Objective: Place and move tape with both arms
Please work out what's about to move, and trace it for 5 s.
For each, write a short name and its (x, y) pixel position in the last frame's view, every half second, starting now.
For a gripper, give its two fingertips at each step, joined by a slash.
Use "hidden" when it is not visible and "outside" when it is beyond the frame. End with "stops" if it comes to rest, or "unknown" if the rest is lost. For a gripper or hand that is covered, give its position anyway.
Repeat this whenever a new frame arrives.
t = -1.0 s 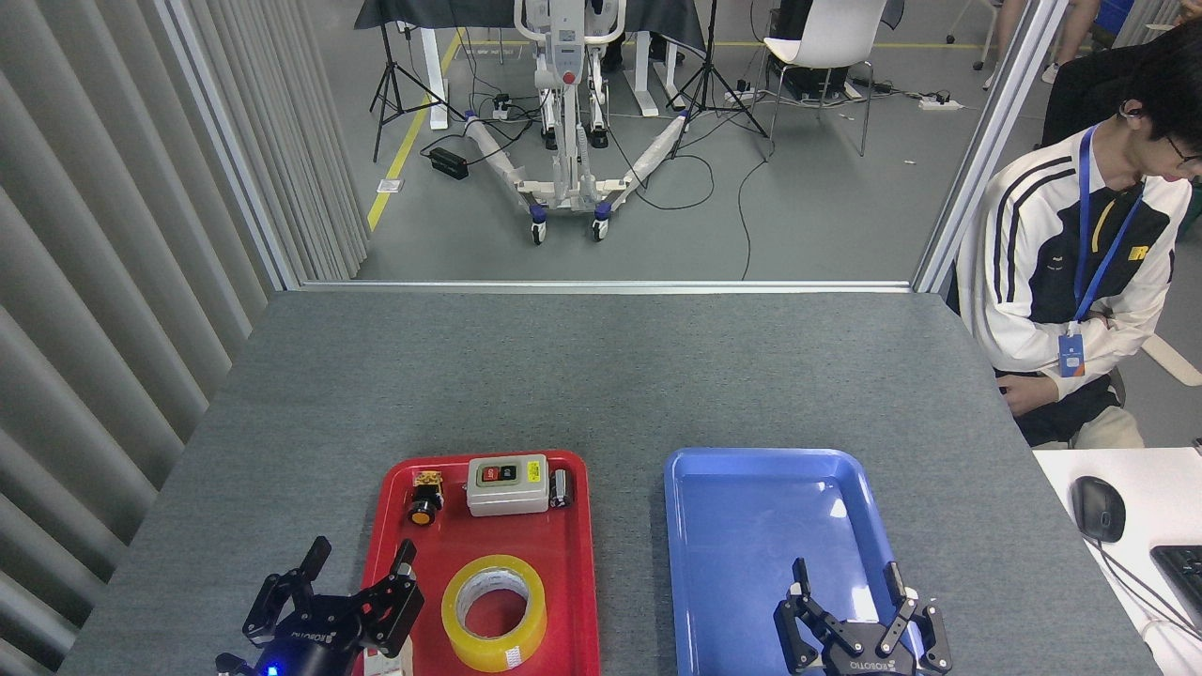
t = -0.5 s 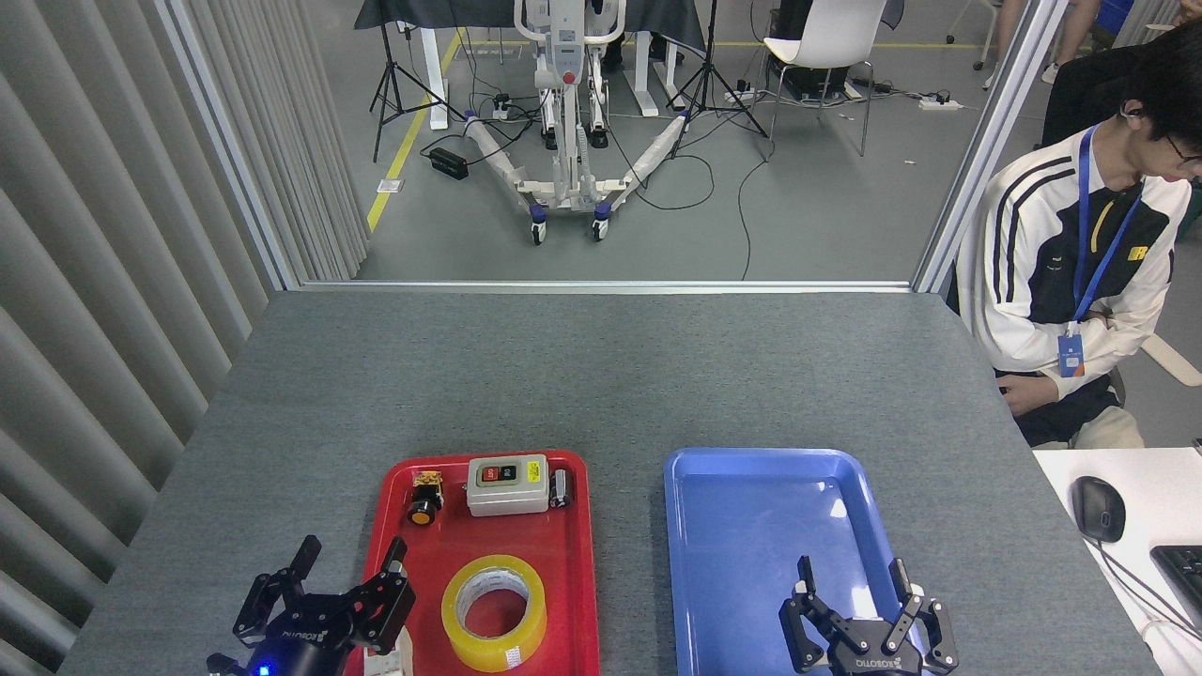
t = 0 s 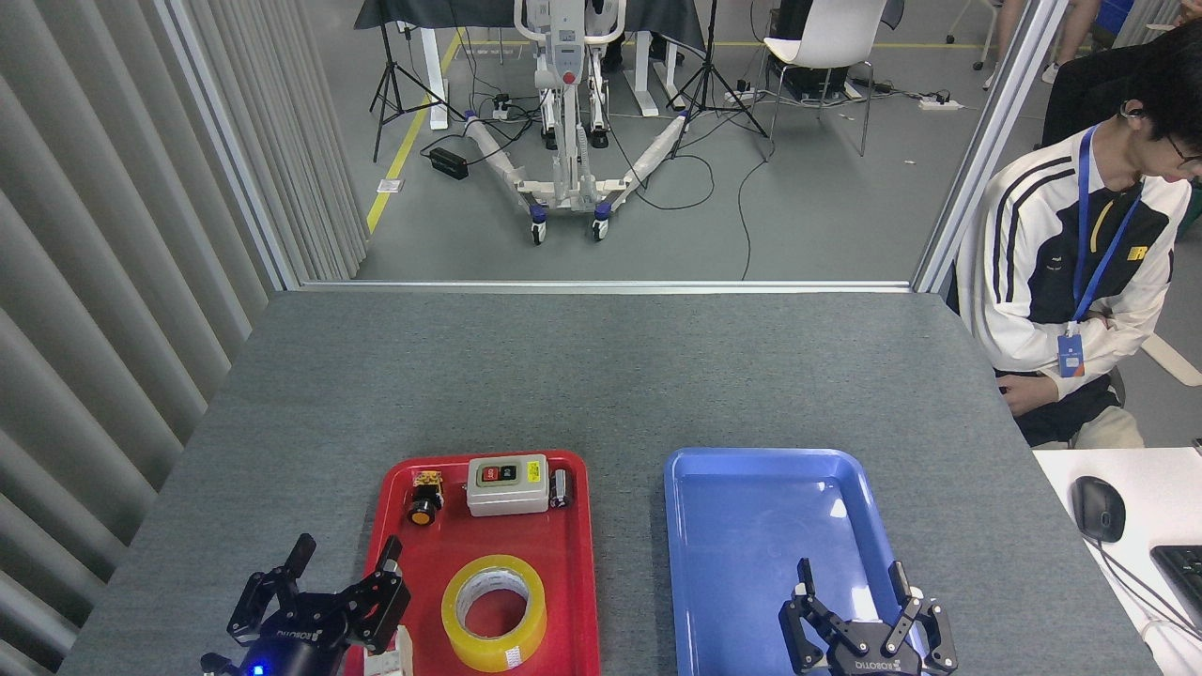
yellow tape roll: (494, 612) (494, 612) (494, 612) (494, 612) (494, 612) (491, 615) (518, 606) (586, 572) (625, 590) (645, 609) (680, 609)
robot's left gripper: (313, 534)/(392, 535) (329, 534)/(407, 540) (351, 520)/(425, 532) (418, 547)/(486, 573) (413, 565)/(477, 591) (435, 587)/(451, 594) (509, 573)/(509, 573) (593, 548)/(593, 548) (623, 572)/(623, 572) (645, 590)/(645, 590) (597, 556)/(619, 576)
robot's right gripper: (891, 560)/(806, 558) (890, 559)/(805, 557) (890, 559)/(805, 558) (887, 559)/(803, 558) (879, 562)/(795, 562) (880, 564)/(796, 564) (880, 566)/(797, 565) (817, 557)/(743, 588) (721, 605)/outside (637, 650)/(635, 653) (630, 658)/(630, 658)

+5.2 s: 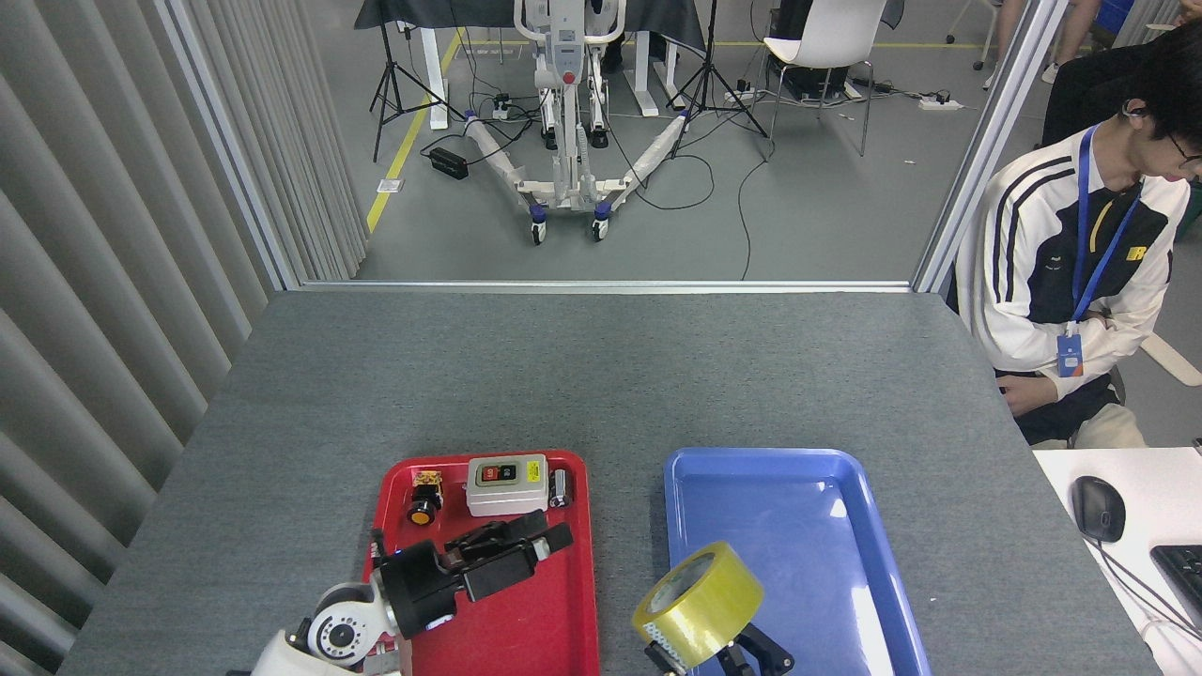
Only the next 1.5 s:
yellow tape roll: (697, 607) (794, 590) (813, 590) (802, 569)
robot's left gripper: (548, 518)/(570, 531) (384, 521)/(457, 532) (357, 506)/(431, 510) (343, 501)/(418, 504)
robot's right gripper: (657, 630)/(653, 634) (753, 608)/(753, 608) (794, 608)/(763, 625) (823, 560)/(751, 580)

